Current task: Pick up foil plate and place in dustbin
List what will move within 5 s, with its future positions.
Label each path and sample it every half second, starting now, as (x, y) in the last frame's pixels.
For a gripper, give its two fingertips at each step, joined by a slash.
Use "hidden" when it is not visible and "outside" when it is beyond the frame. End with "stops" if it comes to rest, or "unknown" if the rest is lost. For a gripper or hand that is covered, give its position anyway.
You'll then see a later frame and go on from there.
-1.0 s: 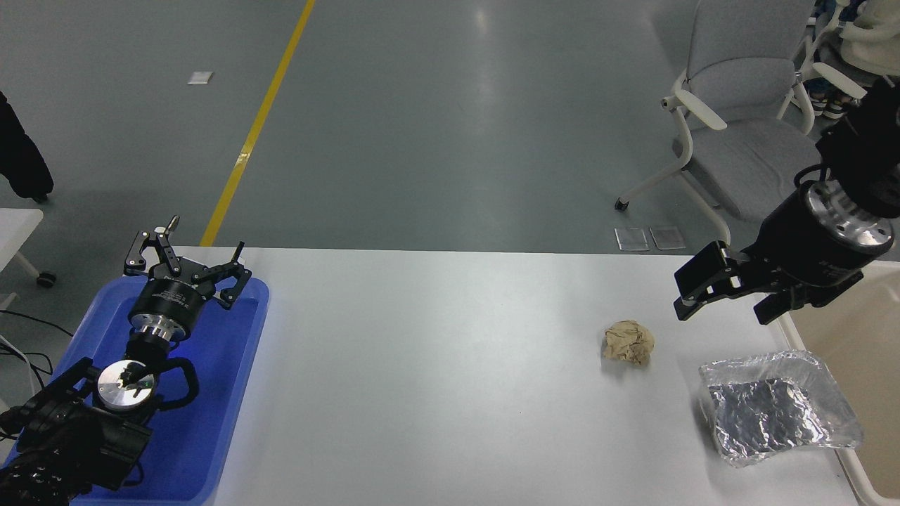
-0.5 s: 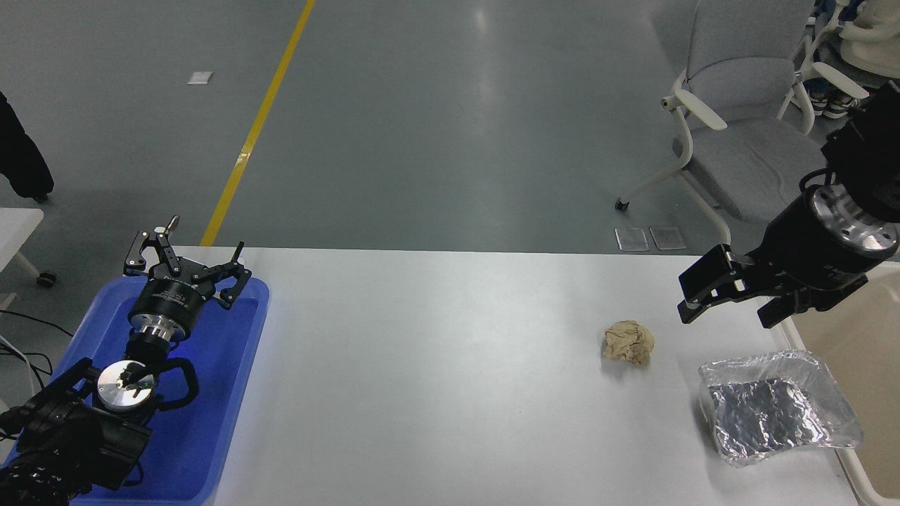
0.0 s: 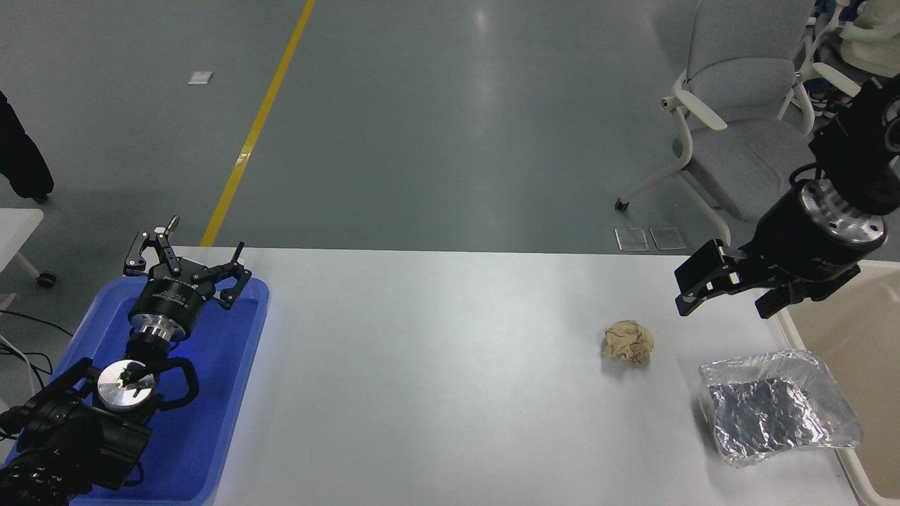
silver foil plate: (775, 405) (775, 405) (775, 405) (775, 405) (775, 405) (775, 405) (775, 405) (775, 405) (766, 394) (752, 371) (778, 305)
robot's right gripper: (688, 311)/(763, 313) (682, 299)/(754, 302) (695, 295)/(769, 302) (730, 298)/(805, 310) (782, 334)/(855, 332) (808, 378)/(878, 372) (804, 390)/(871, 386) (815, 398)/(844, 396) (826, 404)/(827, 404) (813, 380)/(813, 380) (845, 310)/(845, 310)

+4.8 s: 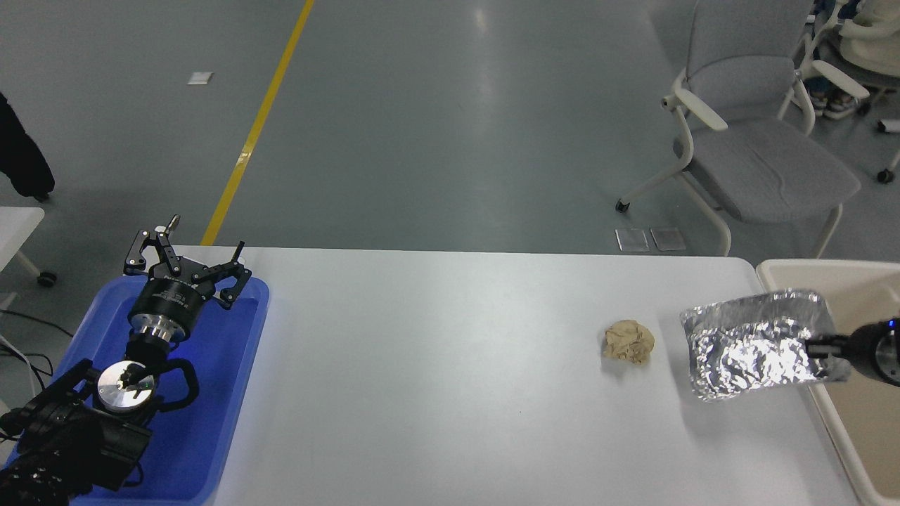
silver foil plate: (761, 344) (801, 251) (808, 211) (830, 194) (874, 227) (899, 288) (898, 333) hidden hidden hidden hidden
robot's right gripper: (827, 343)/(827, 343) (868, 268)/(868, 268) (885, 215)/(885, 215) outside outside outside outside outside outside (822, 214)/(879, 242) (717, 188)/(773, 205)

